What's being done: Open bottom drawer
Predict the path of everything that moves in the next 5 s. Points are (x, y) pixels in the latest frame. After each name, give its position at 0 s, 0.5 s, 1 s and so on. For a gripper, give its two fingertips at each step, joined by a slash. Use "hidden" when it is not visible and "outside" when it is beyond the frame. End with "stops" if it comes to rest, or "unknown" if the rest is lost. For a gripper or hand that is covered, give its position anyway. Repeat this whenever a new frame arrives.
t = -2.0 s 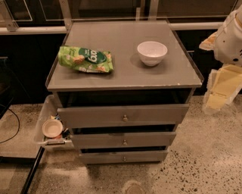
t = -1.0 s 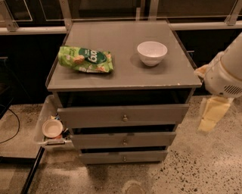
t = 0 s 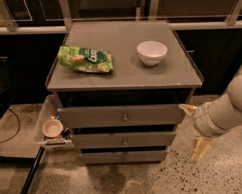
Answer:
robot gripper with yellow fingers: (179, 106)/(194, 161) (176, 112)/(189, 166) (171, 123)/(183, 174) (165, 136)/(176, 183) (162, 142)/(173, 187) (162, 146)/(171, 188) (160, 149)/(168, 188) (157, 152)/(165, 189) (153, 153)/(161, 189) (152, 153)/(159, 189) (150, 152)/(156, 186)

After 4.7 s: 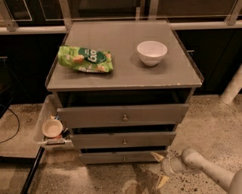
robot gripper with yellow fingers: (151, 152)/(158, 188) (150, 151)/(155, 186) (150, 149)/(153, 182) (150, 146)/(152, 177) (151, 144)/(150, 171) (150, 144)/(149, 169) (149, 145)/(149, 172) (147, 147)/(148, 172) (145, 148)/(145, 165) (145, 149)/(144, 160) (145, 150)/(144, 160)

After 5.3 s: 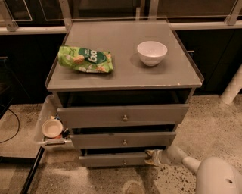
gray wooden drawer with knob: (124, 149) (124, 149) (124, 151) (124, 153) (124, 156) (124, 156) (124, 156) (124, 157) (124, 159) stops
robot gripper with yellow fingers: (145, 150)/(144, 161) (145, 150)/(144, 161) (145, 152)/(145, 163) (146, 155)/(145, 166) (146, 158)/(146, 169) (146, 158)/(146, 169) (146, 158)/(146, 169) (147, 158)/(148, 174) (148, 161)/(148, 176) (149, 164)/(149, 177) (149, 164)/(149, 177)

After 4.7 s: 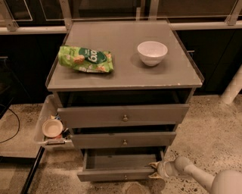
gray wooden drawer with knob: (124, 161) (124, 161) (124, 161) (124, 162) (124, 164) (123, 166) (123, 166) (123, 166) (124, 166) (124, 168) (124, 172)
robot gripper with yellow fingers: (149, 164)/(149, 177) (149, 164)/(149, 177) (149, 163)/(149, 178) (149, 164)/(149, 179) (149, 169)/(149, 180) (149, 170)/(149, 182) (149, 170)/(149, 182) (149, 170)/(149, 183) (149, 171)/(149, 185) (148, 174)/(150, 187) (150, 179)/(152, 190)

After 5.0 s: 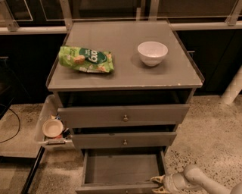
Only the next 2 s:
robot gripper with yellow fingers: (150, 179)/(152, 190) (151, 180)/(153, 191) (151, 181)/(154, 192) (152, 178)/(158, 192) (152, 167)/(163, 192)

